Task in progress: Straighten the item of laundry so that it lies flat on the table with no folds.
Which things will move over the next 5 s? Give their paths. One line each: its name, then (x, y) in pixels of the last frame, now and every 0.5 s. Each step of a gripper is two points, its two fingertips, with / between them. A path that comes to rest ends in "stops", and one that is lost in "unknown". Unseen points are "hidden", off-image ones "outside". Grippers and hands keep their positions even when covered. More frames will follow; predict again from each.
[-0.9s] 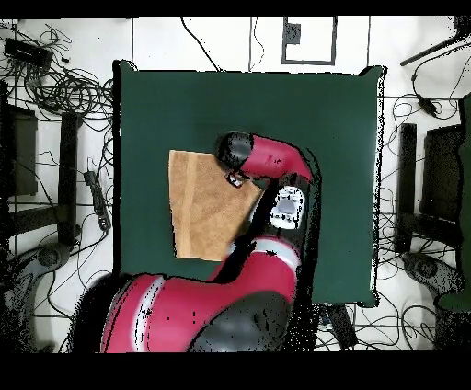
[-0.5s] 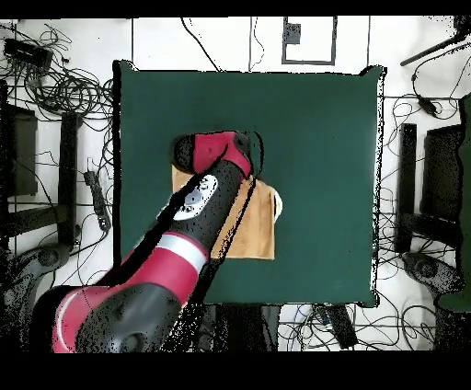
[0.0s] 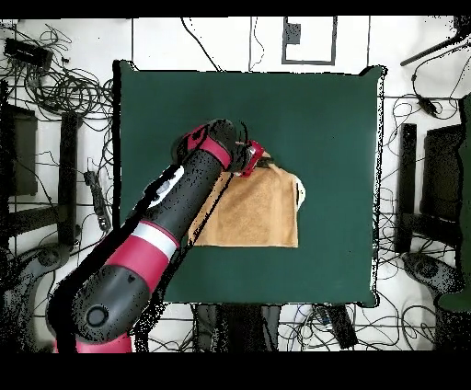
tan towel: (247, 194) (255, 192) (261, 191) (262, 191) (261, 192) (261, 192) (260, 192) stops
gripper: (281, 163)/(281, 163) (293, 164)/(293, 164) (301, 163)/(301, 163) (303, 166)/(303, 166) (303, 168)/(303, 168) (302, 169)/(302, 169) (301, 169)/(301, 169) (300, 168)/(300, 168) stops

